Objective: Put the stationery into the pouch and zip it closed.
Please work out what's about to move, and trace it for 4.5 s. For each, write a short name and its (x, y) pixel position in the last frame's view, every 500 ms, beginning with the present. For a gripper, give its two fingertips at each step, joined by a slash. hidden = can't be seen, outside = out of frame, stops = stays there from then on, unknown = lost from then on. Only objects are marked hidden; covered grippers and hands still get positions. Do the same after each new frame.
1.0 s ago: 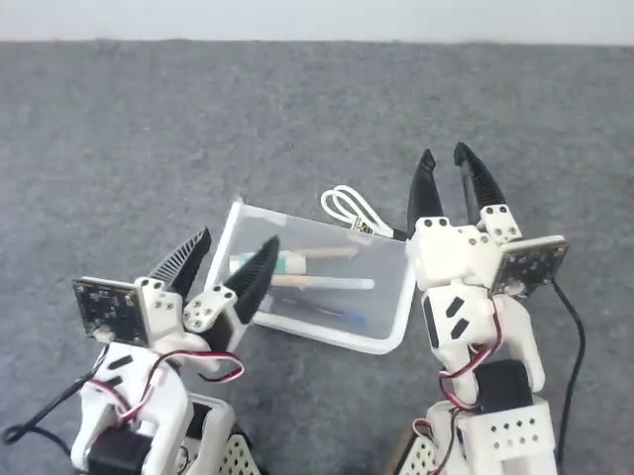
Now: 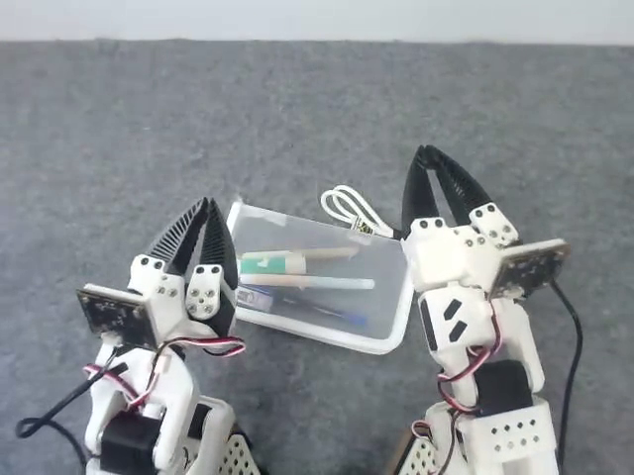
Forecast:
left gripper: (206, 198)/(213, 199) (201, 207)/(207, 208) (195, 217)/(201, 217) (210, 247)/(215, 247) (224, 278)/(229, 278) (197, 314)/(202, 314) (191, 322)/(197, 322) stops
right gripper: (421, 146)/(428, 146) (436, 187)/(442, 187) (451, 227)/(456, 227) (455, 281)/(460, 281) (459, 334)/(465, 334) stops

